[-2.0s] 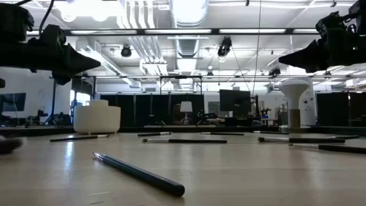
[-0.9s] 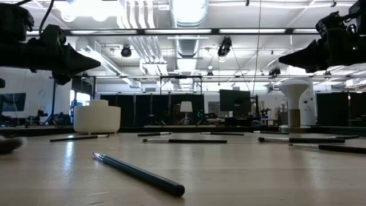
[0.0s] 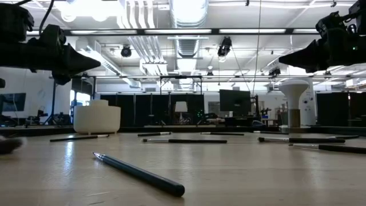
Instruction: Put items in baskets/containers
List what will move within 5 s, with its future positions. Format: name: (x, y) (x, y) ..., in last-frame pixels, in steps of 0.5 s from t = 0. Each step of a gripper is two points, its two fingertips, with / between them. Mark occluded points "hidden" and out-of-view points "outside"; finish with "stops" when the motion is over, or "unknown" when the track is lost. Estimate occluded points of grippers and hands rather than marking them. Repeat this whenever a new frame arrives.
robot's right gripper: (280, 61)/(280, 61) (281, 38)/(280, 38) (275, 53)/(275, 53) (279, 74)/(279, 74) (286, 105)/(285, 106) (301, 96)/(301, 96) (311, 101)/(311, 101) (330, 124)/(324, 123) (335, 136)/(329, 135) (324, 139)/(320, 138) (316, 139)/(316, 139)

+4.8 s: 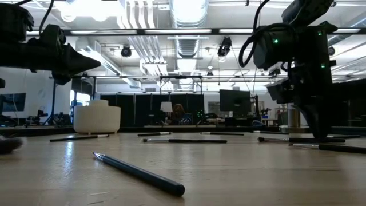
thin black makeup brush: (344, 137) (335, 133) (281, 108) (246, 93) (220, 91) (215, 99) (215, 105) (207, 101) (196, 92) (189, 92) (182, 92)
robot's left gripper: (98, 69)/(98, 69) (98, 69)/(98, 69) (98, 69)/(98, 69) (99, 69)/(99, 69) (98, 65)/(98, 65) (100, 57)/(100, 57) (107, 61)/(107, 61) (123, 63)/(122, 62) (134, 68)/(131, 62) (151, 78)/(150, 73) (170, 83)/(170, 79)
robot's right gripper: (322, 139)/(320, 139) (305, 130)/(305, 130) (263, 86)/(263, 86) (234, 59)/(234, 59) (217, 62)/(217, 62) (213, 67)/(213, 67) (212, 71)/(212, 71) (210, 70)/(210, 70) (196, 62)/(196, 62) (181, 66)/(181, 66) (176, 63)/(176, 63)

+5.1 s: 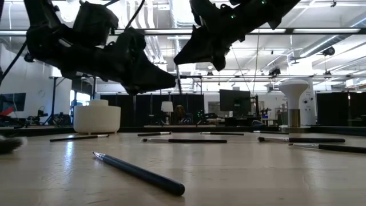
thin black makeup brush: (181, 92) (177, 91) (173, 91) (157, 85) (140, 83) (121, 83) (107, 81) (102, 92) (101, 104) hidden hidden
robot's left gripper: (173, 84)/(173, 80) (178, 77)/(179, 73) (177, 76)/(177, 76) (162, 72)/(163, 72) (133, 68)/(133, 68) (119, 70)/(119, 70) (107, 67)/(108, 67) (102, 84)/(103, 84) (101, 93)/(103, 92) (102, 91)/(105, 90) (121, 78)/(122, 77)
robot's right gripper: (176, 61)/(176, 61) (174, 56)/(174, 56) (175, 51)/(175, 52) (197, 39)/(197, 40) (209, 57)/(209, 57) (213, 35)/(213, 35) (217, 47)/(217, 47) (218, 45)/(218, 45) (218, 44)/(218, 44) (218, 43)/(218, 43) (216, 41)/(216, 41)

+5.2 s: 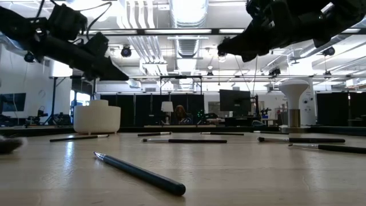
thin black makeup brush: (79, 138) (79, 138) (79, 138) (79, 138) (79, 138) (79, 138) (81, 133) (99, 108) (111, 79) (106, 72) (106, 79)
robot's left gripper: (127, 78)/(127, 78) (129, 82)/(129, 82) (128, 111)/(128, 111) (103, 119)/(106, 120) (104, 124)/(108, 124) (103, 135)/(107, 136) (102, 143)/(102, 143) (121, 90)/(121, 90) (117, 58)/(117, 58) (108, 59)/(108, 59) (107, 69)/(107, 69)
robot's right gripper: (218, 49)/(218, 49) (218, 52)/(218, 52) (219, 56)/(219, 56) (219, 56)/(219, 56) (219, 55)/(219, 55) (219, 55)/(219, 55) (217, 50)/(217, 50) stops

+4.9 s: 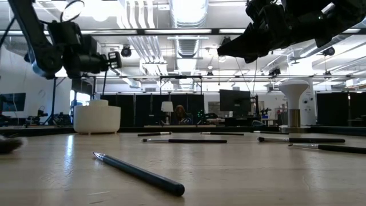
thin black makeup brush: (105, 77) (107, 90) (106, 94) hidden hidden hidden hidden hidden hidden hidden hidden
black round-tipped makeup brush: (302, 140) (302, 140) (302, 140) (302, 140) (302, 140) (302, 140) (302, 140) (302, 140) (303, 140) (301, 134) (268, 104)
robot's left gripper: (107, 65)/(107, 65) (108, 80)/(108, 80) (106, 82)/(108, 82) (108, 75)/(110, 74) (125, 78)/(125, 78) (126, 79)/(126, 79) (129, 82)/(129, 82) (145, 97)/(145, 97) (151, 106)/(151, 106) (154, 104)/(154, 104) (178, 84)/(178, 84)
robot's right gripper: (218, 51)/(218, 51) (218, 51)/(218, 51) (218, 51)/(218, 51) (218, 51)/(218, 51) (218, 52)/(218, 52) (236, 71)/(236, 71) (266, 100)/(266, 100) (269, 119)/(269, 120) (265, 141)/(264, 138) (264, 137)/(264, 137) (238, 89)/(238, 89)

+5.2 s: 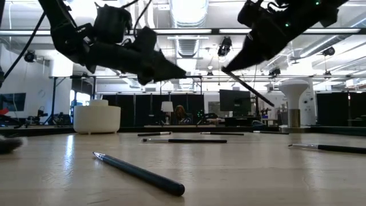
black round-tipped makeup brush: (248, 87) (219, 61) (204, 47) (190, 42) (176, 40) (145, 49) (120, 67) (110, 77) (104, 87) (101, 98) (102, 101)
robot's left gripper: (182, 73)/(183, 71) (181, 50)/(180, 46) (189, 41)/(189, 36) (192, 34)/(191, 27) (186, 37)/(186, 37) (142, 41)/(143, 40) (120, 70)/(120, 70) (109, 71)/(110, 71) (104, 82)/(105, 82) (102, 94)/(103, 94) (102, 95)/(105, 95)
robot's right gripper: (225, 70)/(225, 70) (210, 36)/(210, 37) (199, 17)/(199, 18) (183, 16)/(183, 16) (185, 17)/(185, 20) (202, 25)/(202, 27) (206, 28)/(206, 29) stops

